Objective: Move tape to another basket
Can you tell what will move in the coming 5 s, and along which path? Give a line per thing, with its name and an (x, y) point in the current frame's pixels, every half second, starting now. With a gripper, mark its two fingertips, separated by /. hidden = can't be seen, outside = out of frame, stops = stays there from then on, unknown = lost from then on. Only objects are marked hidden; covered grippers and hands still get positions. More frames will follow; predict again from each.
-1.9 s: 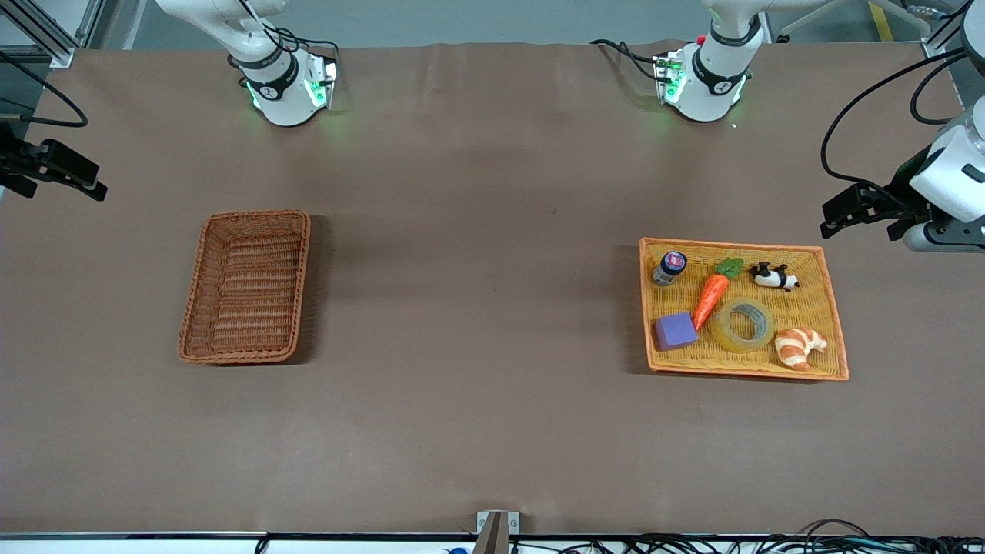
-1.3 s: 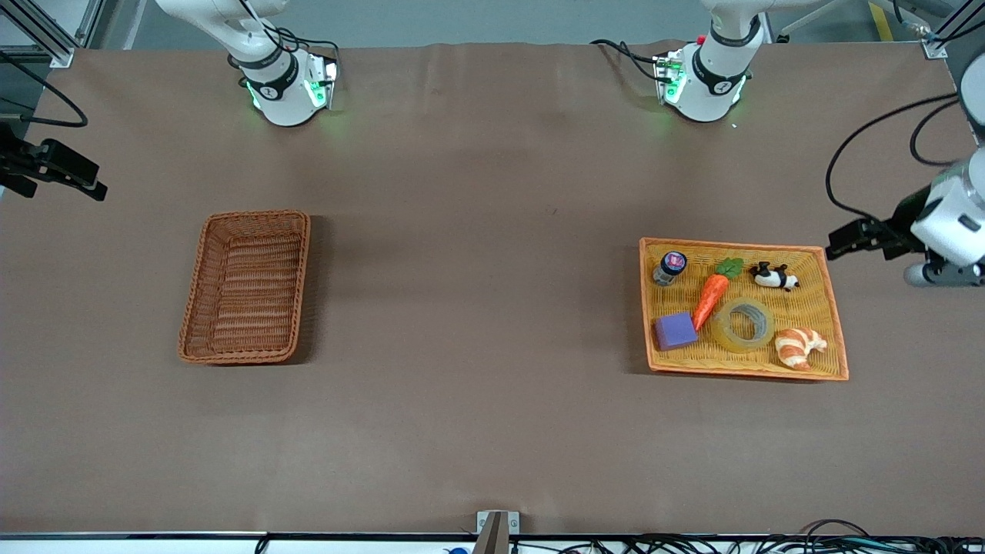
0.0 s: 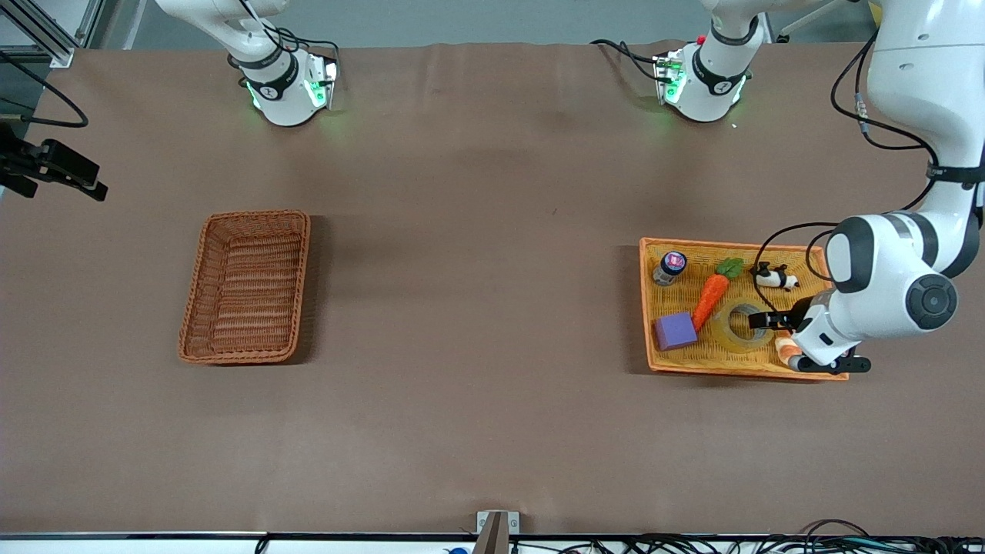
yellow tape roll: (742, 325) (742, 325) (742, 325) (749, 323) (664, 305) (518, 281) (493, 280) (468, 278) stops
robot's left gripper: (752, 324)/(789, 324) (745, 327)/(780, 326) (747, 325)/(767, 325) (776, 325)/(786, 324) (685, 305)/(695, 305) (531, 281)/(541, 282) (487, 280)/(497, 282) (469, 269)/(487, 273) (487, 281)/(530, 288) (565, 255)/(615, 258) (659, 213)/(718, 217)
robot's right gripper: (37, 192)/(102, 195) (37, 192)/(102, 195) (37, 192)/(102, 195) (37, 192)/(102, 195) (37, 191)/(102, 195) (38, 191)/(103, 194) (39, 190)/(104, 194) (41, 188)/(105, 191) (75, 199)/(138, 198) (256, 247)/(311, 233) (392, 283)/(438, 274)

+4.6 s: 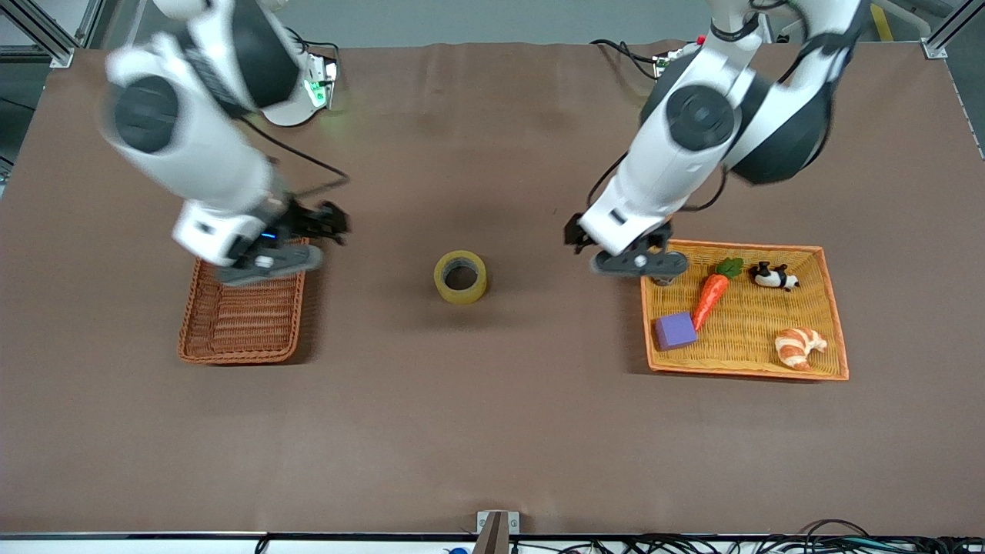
yellow tape roll: (460, 277) (460, 277) (460, 277) (460, 277) (460, 277) (458, 280) (434, 291) (330, 306) (238, 304) (232, 293) (253, 283)
robot's left gripper: (576, 249)/(627, 251) (673, 208)/(733, 211) (720, 196)/(783, 198) (757, 202)/(820, 205) (794, 203)/(857, 208) (795, 208)/(857, 211) (795, 226)/(857, 228) (780, 225)/(841, 227) (772, 226)/(832, 228) (780, 232)/(840, 232) (787, 238)/(847, 238)
robot's right gripper: (281, 253)/(335, 240) (399, 286)/(443, 278) (419, 292)/(459, 283) (423, 290)/(462, 280) (424, 289)/(459, 279) (433, 289)/(445, 286) (414, 299)/(424, 298) (278, 313)/(290, 313) (172, 313)/(183, 312) (210, 297)/(220, 296) (225, 290)/(236, 288)

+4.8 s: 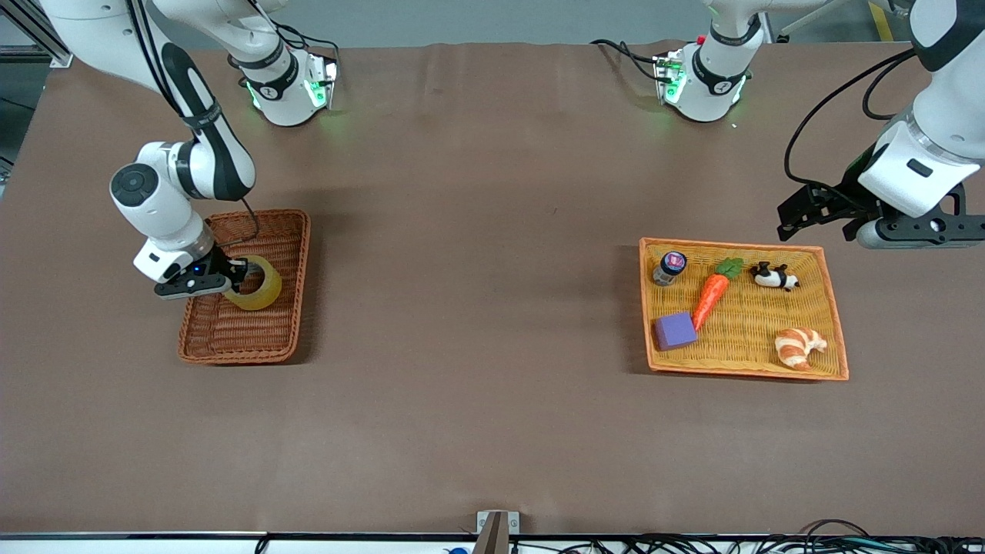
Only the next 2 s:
robot's right gripper: (224, 290)/(233, 289) (205, 301)/(235, 297) (133, 302)/(185, 299) (59, 232)/(123, 234) (52, 197)/(117, 199)

